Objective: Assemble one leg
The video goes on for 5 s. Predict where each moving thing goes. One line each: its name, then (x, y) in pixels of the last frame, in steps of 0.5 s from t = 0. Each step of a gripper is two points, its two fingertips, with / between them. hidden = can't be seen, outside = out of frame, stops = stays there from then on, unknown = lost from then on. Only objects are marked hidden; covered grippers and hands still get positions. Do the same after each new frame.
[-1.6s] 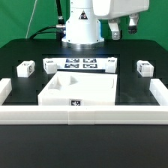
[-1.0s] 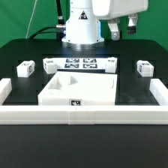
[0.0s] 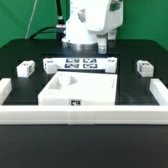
white square tabletop: (80, 91) (80, 91) (80, 91) (80, 91) (79, 90) (78, 89) (82, 90) (94, 93) (106, 94) (117, 95) (125, 95)
gripper: (104, 52)/(110, 47) (95, 62)/(97, 58) (93, 66)/(96, 61) (89, 82)/(93, 75) (90, 81)/(93, 76) (91, 79)/(91, 78) (91, 79)/(91, 78) (99, 80)/(99, 79) (103, 80)/(102, 79) (118, 83)/(118, 81) (123, 82)/(123, 81)

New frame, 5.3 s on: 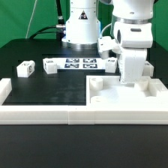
gripper: (123, 82)/(123, 81) (124, 86)/(121, 77) (124, 88)/(121, 76) (125, 75)/(124, 64) (125, 69)/(127, 60) (120, 66)/(134, 60) (133, 61)/(156, 61) (133, 60)/(155, 60) (134, 59)/(155, 58) (133, 61)/(154, 59) (134, 65)/(154, 64)

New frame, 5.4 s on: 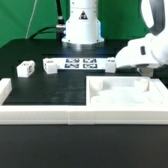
white table leg with tags: (145, 69) (145, 69) (143, 63) (143, 59) (144, 57) (143, 50) (144, 47) (146, 47) (146, 48) (148, 53) (150, 58)
gripper: (134, 68)/(154, 67) (139, 68)/(148, 67) (139, 68)/(148, 67) (136, 47)/(146, 47) (139, 58)/(149, 57) (137, 52)/(147, 51) (137, 46)/(148, 44) (139, 47)/(150, 45) (140, 48)/(151, 47) (141, 53)/(153, 51) (142, 59)/(154, 58)

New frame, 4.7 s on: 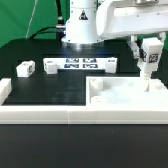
white table leg with tags: (150, 57) (150, 59) (153, 64) (155, 71) (157, 76) (157, 79) (155, 83) (156, 83) stops
gripper: (142, 58)/(154, 56) (142, 59)/(154, 58) (144, 62)/(157, 61) (147, 71)/(160, 69) (148, 76)/(161, 74) (148, 78)/(160, 77) (146, 84)/(158, 82) (148, 84)/(160, 82) (140, 85)/(166, 81) (144, 74)/outside (144, 74)/outside

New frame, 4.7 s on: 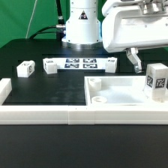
gripper: (144, 71)/outside (141, 77)/outside (146, 74)/outside (152, 73)/outside (153, 72)/(166, 69) (151, 72)/(166, 72) (153, 72)/(166, 74) (156, 72)/outside (145, 73)/outside (149, 75)/outside (149, 78)/outside

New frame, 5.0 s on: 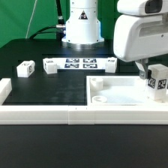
gripper: (149, 78)/outside (155, 76)/(166, 73) (151, 76)/(165, 74) (148, 76)/(164, 77) (151, 75)/(163, 79) (153, 75)/(164, 79) (146, 74)/outside (147, 74)/outside (147, 79)/outside (147, 80)/outside (152, 78)/(165, 76)

